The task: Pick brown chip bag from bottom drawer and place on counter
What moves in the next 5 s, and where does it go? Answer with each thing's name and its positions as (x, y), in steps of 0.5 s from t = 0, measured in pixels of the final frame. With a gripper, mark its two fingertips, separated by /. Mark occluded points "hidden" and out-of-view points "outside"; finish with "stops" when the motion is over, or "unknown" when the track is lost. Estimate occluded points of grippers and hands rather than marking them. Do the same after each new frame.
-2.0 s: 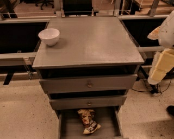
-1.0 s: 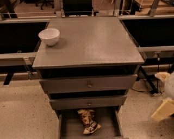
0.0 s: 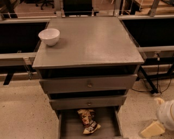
robot gripper with yellow fingers: (155, 99)/(139, 134) (152, 117)/(137, 138) (147, 125)/(134, 138) (140, 125)/(127, 138) (127, 121)/(114, 138) (126, 120)/(113, 138) (121, 115)/(108, 138) (114, 111)/(102, 138) (109, 110)/(98, 138) (106, 109)/(95, 136) (105, 110)/(94, 135)

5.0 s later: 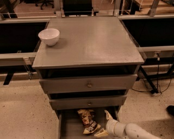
brown chip bag: (89, 121) (89, 121) (89, 121) (88, 121) (89, 121) (88, 121) (88, 121) (88, 121) (87, 121) (88, 120) (91, 118)
robot gripper with yellow fingers: (105, 110)/(94, 135) (104, 113)/(94, 136) (102, 113)/(92, 135) (99, 113)/(89, 133) (97, 113)/(87, 132) (95, 111)/(84, 130) (95, 110)/(83, 129) (95, 110)/(83, 127) (94, 112)/(85, 124) (93, 113)/(87, 121) (96, 112)/(91, 118)

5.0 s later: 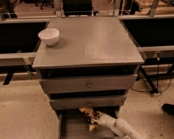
brown chip bag: (91, 118) (93, 119) (94, 119) (95, 124) (98, 127) (97, 122) (93, 120) (95, 113) (100, 100) (103, 84) (106, 65)
robot gripper with yellow fingers: (96, 112)/(91, 118) (97, 112)/(93, 119) (98, 112)/(95, 119) (98, 116)/(96, 125) (101, 119)/(100, 128) (100, 115)/(102, 125) (97, 113)/(98, 123) (98, 106)/(101, 117) (103, 94)/(106, 105) (107, 76)/(111, 87) (111, 55)/(116, 68)

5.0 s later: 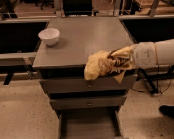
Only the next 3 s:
brown chip bag: (106, 65) (104, 49) (101, 39) (96, 31) (93, 24) (93, 28) (90, 40)
robot gripper with yellow fingers: (111, 55)/(116, 68) (111, 37)/(114, 51) (105, 29)/(107, 42) (100, 21)/(100, 34) (98, 13)/(97, 26) (98, 10)/(97, 29) (97, 1)/(97, 38)

